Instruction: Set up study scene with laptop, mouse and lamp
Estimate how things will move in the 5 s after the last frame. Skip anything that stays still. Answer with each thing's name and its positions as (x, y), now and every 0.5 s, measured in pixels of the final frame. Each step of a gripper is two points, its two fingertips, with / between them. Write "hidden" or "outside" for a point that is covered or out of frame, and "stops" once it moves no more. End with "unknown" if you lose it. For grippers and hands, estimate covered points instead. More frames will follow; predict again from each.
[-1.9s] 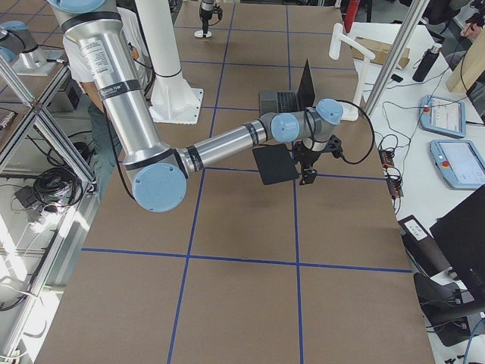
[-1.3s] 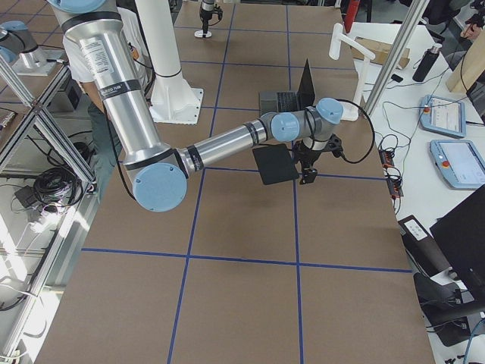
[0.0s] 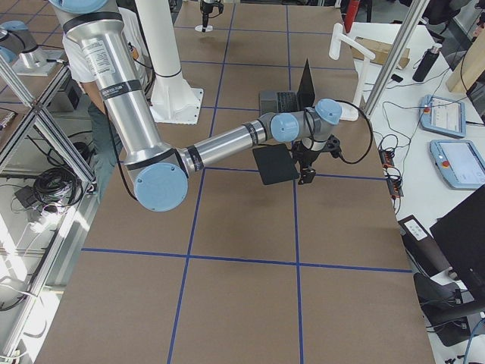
white computer mouse: (204, 29) (208, 36) (214, 45) (226, 57) (237, 71) (246, 92) hidden hidden hidden hidden hidden
robot's left gripper: (196, 21)/(196, 25) (198, 25)/(198, 28) (207, 38)/(206, 41) (220, 49)/(219, 52) (231, 63)/(230, 67) (241, 83)/(239, 89) (254, 106)/(252, 113) (265, 121)/(265, 130) (265, 130)/(265, 138) (262, 136)/(262, 144) (263, 138)/(264, 145)
robot's right gripper: (293, 165)/(300, 183) (292, 166)/(299, 185) (292, 169)/(299, 188) (292, 170)/(299, 189) (292, 170)/(299, 188) (292, 170)/(298, 188) (292, 175)/(298, 194) (294, 181)/(299, 200) stops

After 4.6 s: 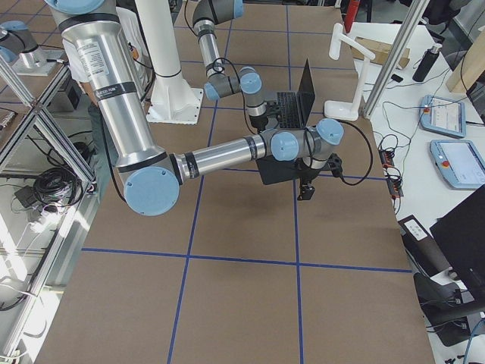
robot's left gripper: (262, 137)/(262, 144) (264, 138)/(265, 145) (264, 137)/(266, 146) (266, 135)/(267, 145) (269, 118)/(270, 128) (276, 84)/(277, 92) (282, 45)/(278, 52) (283, 12)/(277, 19) outside/(275, 3) outside outside
robot's right gripper: (295, 179)/(300, 199) (295, 180)/(300, 199) (294, 181)/(299, 200) (295, 180)/(300, 200) (296, 180)/(301, 199) (299, 181)/(304, 201) (300, 180)/(305, 200) (298, 181)/(303, 202) (289, 186)/(293, 207) (283, 189)/(286, 211) (276, 196)/(278, 218)

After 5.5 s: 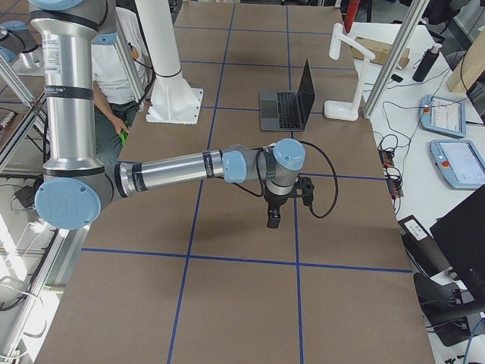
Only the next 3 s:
robot's right gripper: (269, 203)/(270, 226) (267, 208)/(267, 232) stops

